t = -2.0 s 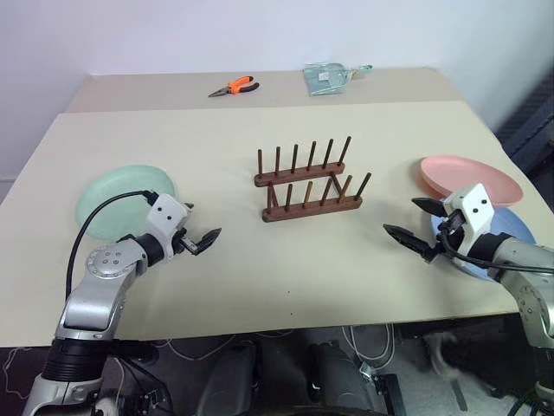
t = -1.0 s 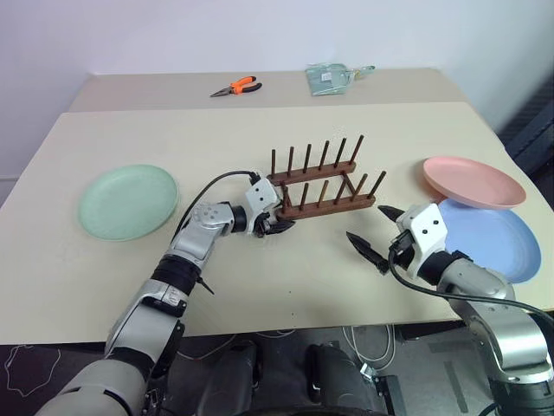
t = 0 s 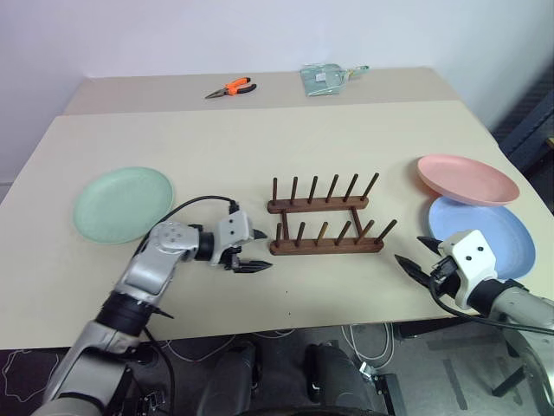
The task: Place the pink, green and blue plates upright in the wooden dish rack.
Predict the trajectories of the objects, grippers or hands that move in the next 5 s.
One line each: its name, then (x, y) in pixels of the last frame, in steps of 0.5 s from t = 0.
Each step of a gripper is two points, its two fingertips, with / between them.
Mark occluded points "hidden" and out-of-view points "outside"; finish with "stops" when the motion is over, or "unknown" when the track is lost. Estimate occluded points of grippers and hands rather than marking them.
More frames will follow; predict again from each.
wooden dish rack: (330, 218) (331, 213) (329, 185) stops
pink plate: (472, 182) (472, 182) (472, 182) (472, 182) (476, 177) (441, 131) (393, 106) (391, 141) (388, 154) stops
green plate: (128, 203) (128, 203) (128, 203) (128, 203) (128, 203) (128, 203) (128, 203) (128, 203) (128, 203) (132, 201) (174, 151)
left gripper: (273, 264)/(267, 237) (296, 269)/(294, 263) (291, 226)/(287, 222) (299, 237)/(295, 232) (300, 239)/(297, 234) (293, 241)/(291, 236) (293, 240)/(291, 235) (288, 239)/(278, 223) (207, 217)/(179, 199) (105, 203)/(81, 202) (145, 168)/(140, 161)
right gripper: (394, 255)/(416, 237) (364, 245)/(368, 242) (368, 218)/(372, 214) (436, 209)/(445, 196) (469, 202)/(472, 198) (429, 164)/(434, 161) (387, 135)/(395, 133) (400, 140)/(420, 133) (368, 165)/(398, 138) (285, 226)/(304, 181) (279, 216)/(295, 170)

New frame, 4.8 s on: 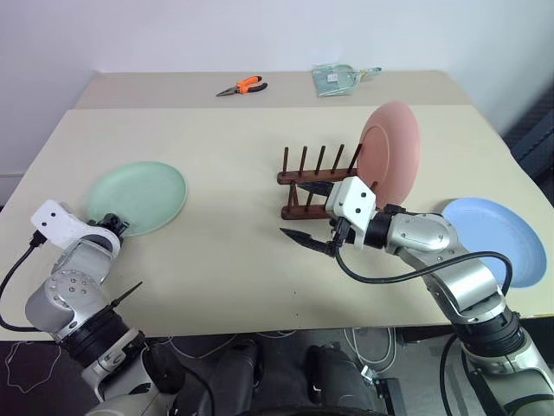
green plate: (137, 198) (230, 81) (274, 74) (317, 67) (338, 93) (341, 138) (342, 154) stops
blue plate: (486, 239) (486, 239) (486, 239) (486, 239) (486, 239) (486, 239) (486, 239) (490, 239) (505, 205) (440, 159) (317, 120)
left gripper: (121, 220)/(116, 216) (180, 89)/(177, 79) (191, 118)/(174, 107) (202, 147)/(171, 134) (235, 198)/(207, 179) (259, 228)/(237, 203) (267, 230)/(245, 205) (284, 232)/(264, 204) (291, 235)/(272, 206) (273, 231)/(253, 203) (245, 222)/(224, 197)
right gripper: (280, 228)/(297, 185) (277, 198)/(293, 148) (295, 166)/(309, 134) (314, 133)/(326, 119) (327, 136)/(338, 132) (333, 157)/(353, 144) (369, 174)/(402, 140) (414, 230)/(446, 202) (463, 226)/(478, 214) (419, 169)/(427, 163) (310, 115)/(319, 113)

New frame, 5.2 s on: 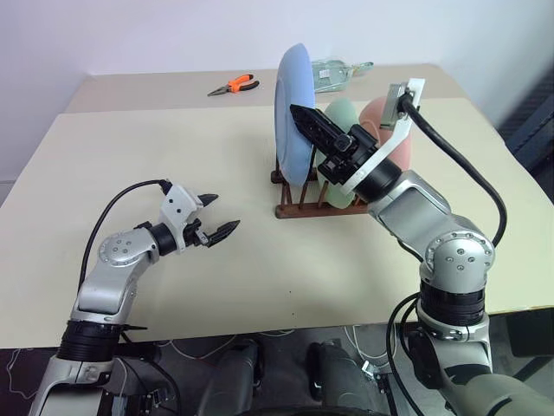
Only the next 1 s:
blue plate: (295, 114) (295, 148) (295, 155)
left gripper: (241, 220)/(219, 196) (244, 222)/(221, 197) (229, 225)/(206, 201)
right gripper: (290, 106)/(299, 105) (286, 115)/(312, 110) (376, 169)/(409, 145)

